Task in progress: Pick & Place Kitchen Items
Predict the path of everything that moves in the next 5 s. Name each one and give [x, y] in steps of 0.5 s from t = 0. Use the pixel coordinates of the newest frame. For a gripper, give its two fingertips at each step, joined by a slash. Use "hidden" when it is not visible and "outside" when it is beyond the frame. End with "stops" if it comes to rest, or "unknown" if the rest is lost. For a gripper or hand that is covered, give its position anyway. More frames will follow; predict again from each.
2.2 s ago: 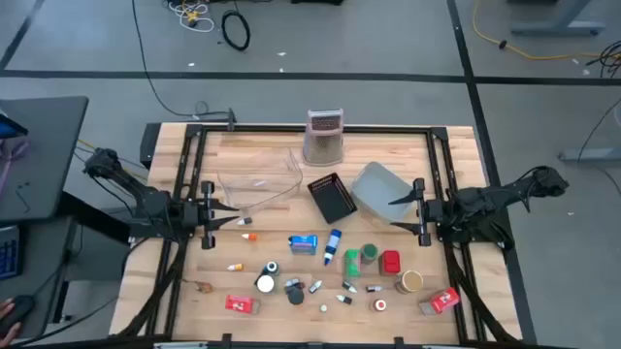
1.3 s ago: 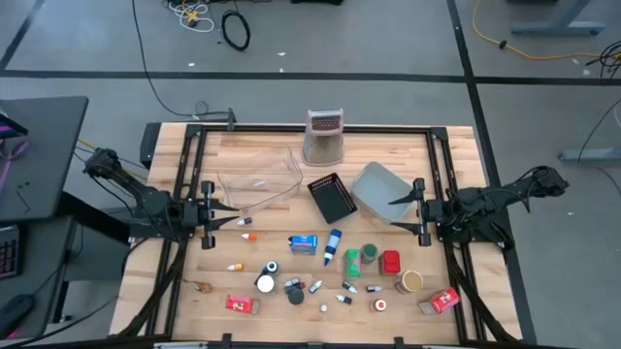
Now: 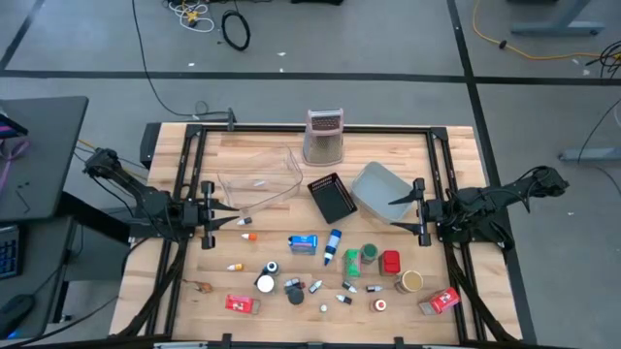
robot's left gripper: [239, 211]/[239, 217] [239, 211]/[239, 217] [239, 211]/[239, 217] [239, 211]/[239, 217] [239, 211]/[239, 217] [239, 211]/[239, 217] [238, 211]/[238, 217] [238, 208]/[238, 214] [234, 201]/[234, 209] [232, 213]/[228, 226] [238, 222]/[234, 236]

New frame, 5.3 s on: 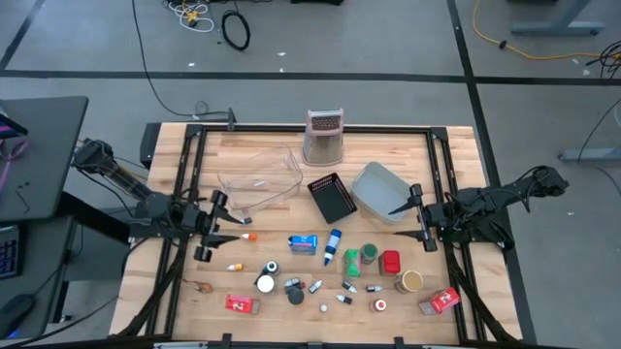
blue spice box: [303, 244] [303, 244] [303, 244] [303, 244] [303, 244] [303, 244] [304, 239] [300, 214] [277, 175] [276, 165] [278, 159]
robot's left gripper: [243, 224]/[239, 239] [249, 229]/[245, 243] [267, 217]/[267, 231] [293, 216]/[293, 235] [303, 230]/[303, 250] [302, 233]/[300, 251] [301, 232]/[300, 240] [297, 209]/[297, 214] [267, 170]/[269, 173] [274, 161]/[277, 165] [275, 157]/[278, 160]
robot's right gripper: [393, 233]/[389, 214] [396, 230]/[392, 209] [422, 171]/[430, 153] [414, 168]/[423, 151] [415, 168]/[423, 152] [415, 168]/[423, 152] [407, 186]/[411, 166] [390, 198]/[393, 179] stops

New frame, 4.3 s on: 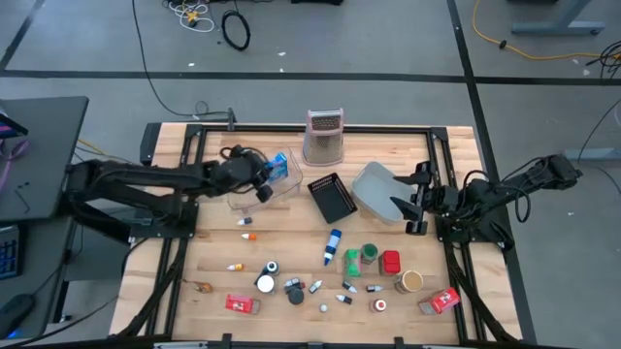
robot's left gripper: [271, 165]/[273, 168] [276, 159]/[279, 162] [272, 155]/[278, 162] [273, 152]/[279, 166] [270, 202]/[268, 219] [261, 249]/[255, 265] [260, 280]/[252, 298] [254, 293]/[246, 311] [253, 299]/[247, 317] [253, 298]/[249, 311] [253, 299]/[253, 299]
robot's right gripper: [390, 197]/[394, 178] [390, 197]/[394, 178] [390, 197]/[394, 178] [388, 198]/[391, 179] [385, 201]/[388, 182] [382, 200]/[385, 181] [380, 201]/[384, 182] [379, 200]/[385, 181] [382, 192]/[391, 174] [383, 187]/[393, 169] [383, 187]/[392, 169]

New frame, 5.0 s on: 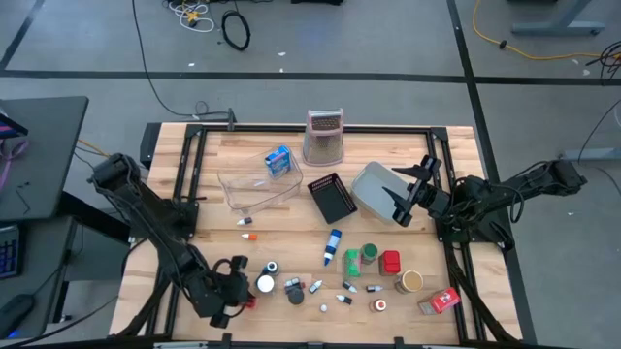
red spice box: [241, 300] [241, 274] [250, 207] [246, 186] [246, 175] [249, 175] [248, 176] [245, 174] stops
robot's left gripper: [253, 299]/[253, 299] [246, 271]/[246, 272] [246, 208]/[246, 209] [250, 178]/[250, 179] [254, 164]/[254, 165] [260, 165]/[261, 166] [257, 165]/[257, 166] [248, 159]/[250, 162] [245, 147]/[249, 154] stops
robot's right gripper: [383, 187]/[392, 169] [383, 190]/[392, 172] [382, 192]/[388, 172] [339, 190]/[343, 172] [328, 198]/[330, 181] [328, 198]/[331, 181] [329, 200]/[332, 183] [325, 210]/[326, 194] [320, 221]/[318, 204] [346, 265]/[333, 251] [358, 270]/[345, 258]

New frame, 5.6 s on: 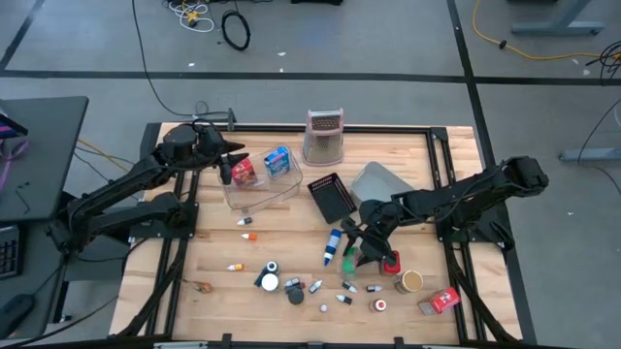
green spice box: [348, 264] [331, 238] [314, 213] [299, 192] [287, 173] [284, 174] [283, 177] stops
robot's right gripper: [357, 266]/[343, 255] [349, 264]/[344, 260] [326, 233]/[322, 224] [300, 180]/[301, 171] [287, 170]/[287, 163] [287, 176]/[287, 169] [287, 178]/[286, 166] [290, 180]/[288, 166] [337, 207]/[333, 195] [369, 243]/[363, 232] [398, 253]/[395, 242]

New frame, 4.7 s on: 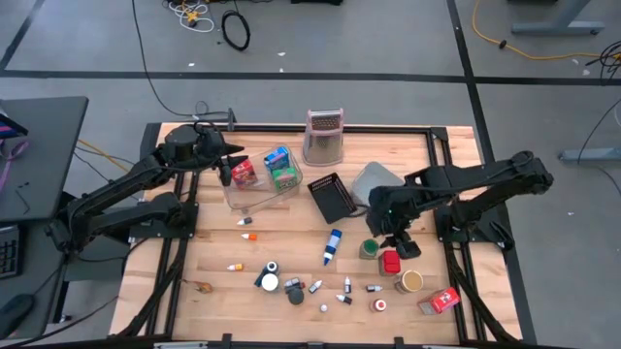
robot's right gripper: [381, 248]/[376, 238] [414, 264]/[410, 252] [446, 299]/[437, 281] [450, 320]/[440, 300] [443, 316]/[434, 296] [444, 308]/[440, 290] [443, 308]/[438, 291] [445, 312]/[441, 294] [447, 309]/[443, 292] [444, 302]/[443, 297] [441, 285]/[440, 280]

